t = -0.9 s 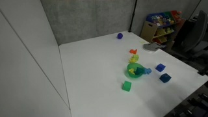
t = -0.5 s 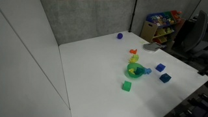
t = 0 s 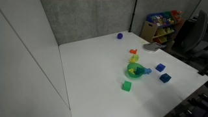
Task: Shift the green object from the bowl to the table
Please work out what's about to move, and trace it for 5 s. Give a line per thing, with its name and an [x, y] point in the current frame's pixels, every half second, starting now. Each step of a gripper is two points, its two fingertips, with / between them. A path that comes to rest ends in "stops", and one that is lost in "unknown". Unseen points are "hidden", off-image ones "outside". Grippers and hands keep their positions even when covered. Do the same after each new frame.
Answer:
dark green toy: [139, 71] [139, 71] [139, 71] [139, 71] [139, 71] [139, 71] [139, 71] [139, 71] [139, 71] [137, 66] [142, 62]
gripper: outside [204, 53]/[193, 59] [177, 54]/[167, 58] [159, 57]/[150, 60] [151, 62]/[142, 65] [146, 64]/[139, 69] [142, 66]/[135, 71] [140, 67]/[136, 71] [138, 68]/[137, 69] [138, 63]/[137, 64] [143, 55]/[142, 56]

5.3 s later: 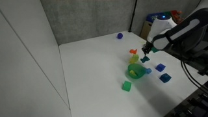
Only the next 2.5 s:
gripper: [148, 53]/[145, 54] [152, 52]/[145, 54] [155, 47]/[146, 50] [165, 44]/[156, 47] [179, 40]/[170, 43] [191, 34]/[182, 37]

